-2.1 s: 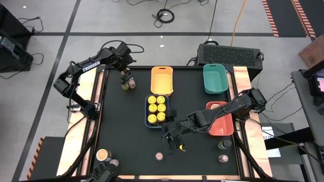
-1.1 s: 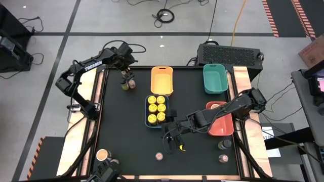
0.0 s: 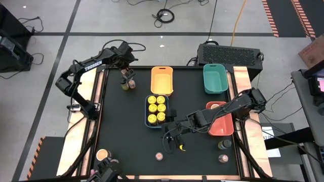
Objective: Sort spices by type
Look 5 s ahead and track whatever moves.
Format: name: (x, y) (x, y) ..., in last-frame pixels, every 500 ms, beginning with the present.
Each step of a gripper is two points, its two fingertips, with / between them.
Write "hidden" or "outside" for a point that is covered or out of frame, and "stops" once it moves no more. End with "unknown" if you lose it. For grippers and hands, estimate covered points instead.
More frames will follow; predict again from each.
white spice jar with peach lid: (126, 73) (126, 73) (126, 74) (126, 74) (126, 74) (127, 73) (134, 78) (148, 105) (159, 122) (171, 138) (171, 137)
left gripper: (133, 78)/(123, 69) (132, 79)/(123, 69) (132, 79)/(124, 70) (131, 78)/(124, 70) (131, 77)/(124, 71) (131, 77)/(125, 69) (135, 83)/(133, 74) (146, 110)/(151, 102) (158, 127)/(162, 118) (170, 143)/(174, 134) (169, 143)/(175, 132)
right gripper: (168, 141)/(166, 127) (168, 141)/(166, 127) (168, 141)/(166, 127) (168, 141)/(166, 127) (168, 141)/(166, 127) (168, 141)/(166, 127) (169, 141)/(167, 128) (176, 142)/(174, 128) (185, 142)/(185, 129) (194, 143)/(196, 129) (193, 144)/(195, 130)

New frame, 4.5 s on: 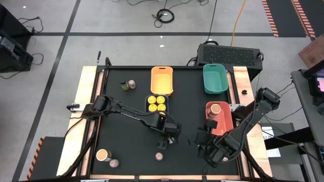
left gripper: (170, 143)/(174, 134) (169, 143)/(175, 132) (168, 143)/(176, 131) (159, 138)/(167, 123) (137, 124)/(142, 106) (134, 123)/(139, 106) (132, 123)/(136, 106) (130, 123)/(134, 106) (130, 123)/(134, 106) (130, 123)/(134, 106) (133, 121)/(135, 105)
right gripper: (194, 143)/(196, 129) (193, 144)/(195, 130) (192, 144)/(194, 130) (187, 144)/(189, 130) (175, 144)/(177, 129) (173, 144)/(173, 130) (170, 144)/(170, 131) (170, 144)/(169, 131) (171, 143)/(170, 132) stops

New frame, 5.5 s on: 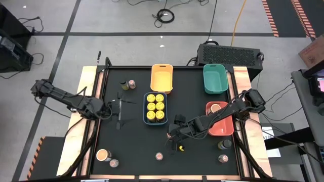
white spice jar with peach lid: (173, 135) (186, 132) (209, 122) (217, 120) (223, 120) stops
left gripper: (135, 119)/(137, 103) (136, 119)/(138, 103) (136, 119)/(138, 103) (136, 119)/(138, 103) (136, 119)/(138, 103) (136, 119)/(138, 103) (136, 119)/(138, 103) (136, 119)/(138, 103) (136, 119)/(138, 103) (136, 119)/(138, 103) (127, 129)/(132, 114)
right gripper: (172, 141)/(171, 130) (185, 138)/(184, 127) (205, 127)/(209, 118) (214, 124)/(219, 116) (219, 123)/(226, 116) (219, 122)/(226, 115) (219, 122)/(226, 115) (218, 123)/(226, 115) (217, 123)/(227, 114) (217, 123)/(227, 114) (201, 130)/(207, 119)

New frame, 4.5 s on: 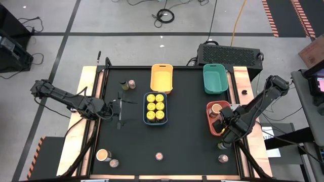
white spice jar with peach lid: (104, 155) (104, 155) (104, 155) (104, 155) (104, 155) (104, 155) (104, 155) (104, 155) (108, 151) (132, 141) (145, 138)
left gripper: (136, 119)/(138, 103) (127, 129)/(132, 114) (119, 139)/(127, 125) (108, 150)/(119, 139) (99, 159)/(112, 151) (100, 160)/(112, 153) (101, 159)/(111, 152) (102, 159)/(110, 152) (105, 156)/(114, 148) (131, 146)/(137, 137) (144, 143)/(149, 134)
right gripper: (217, 123)/(227, 114) (201, 130)/(207, 119) (185, 137)/(188, 123) (171, 143)/(173, 128) (164, 147)/(167, 131) stops

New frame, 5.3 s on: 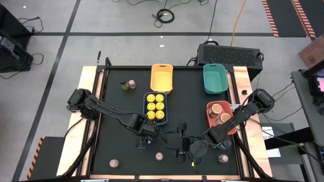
white spice jar with peach lid: (148, 138) (146, 138) (145, 136) (145, 135) (145, 135) (145, 135) (145, 135) (145, 135) (147, 134) (164, 127) (191, 119)
left gripper: (147, 143)/(152, 134) (145, 143)/(150, 133) (142, 144)/(148, 130) (139, 137)/(143, 122) (136, 126)/(137, 112) (133, 115)/(131, 102) (131, 112)/(129, 99) (131, 114)/(130, 101) (131, 114)/(130, 100) stops
right gripper: (164, 148)/(166, 132) (164, 148)/(166, 132) (164, 147)/(166, 132) (160, 146)/(162, 131) (154, 144)/(155, 130) (147, 143)/(147, 128) (145, 141)/(144, 129) (145, 140)/(144, 130) (147, 140)/(146, 129) (164, 133)/(164, 123) (190, 124)/(192, 114)

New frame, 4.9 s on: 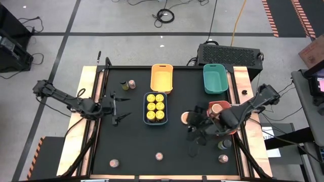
white spice jar with peach lid: (187, 118) (204, 120) (215, 120) (216, 120) (216, 122) (217, 124) (218, 125) (219, 126) stops
left gripper: (132, 113)/(131, 99) (136, 111)/(134, 98) stops
right gripper: (187, 124)/(189, 114) (202, 125)/(207, 117) (211, 124)/(218, 116) (212, 124)/(220, 116) (212, 125)/(220, 118) (211, 127)/(221, 119) (210, 128)/(221, 119) (200, 132)/(207, 120) (178, 145)/(179, 130) (162, 155)/(163, 141) (154, 157)/(155, 144)

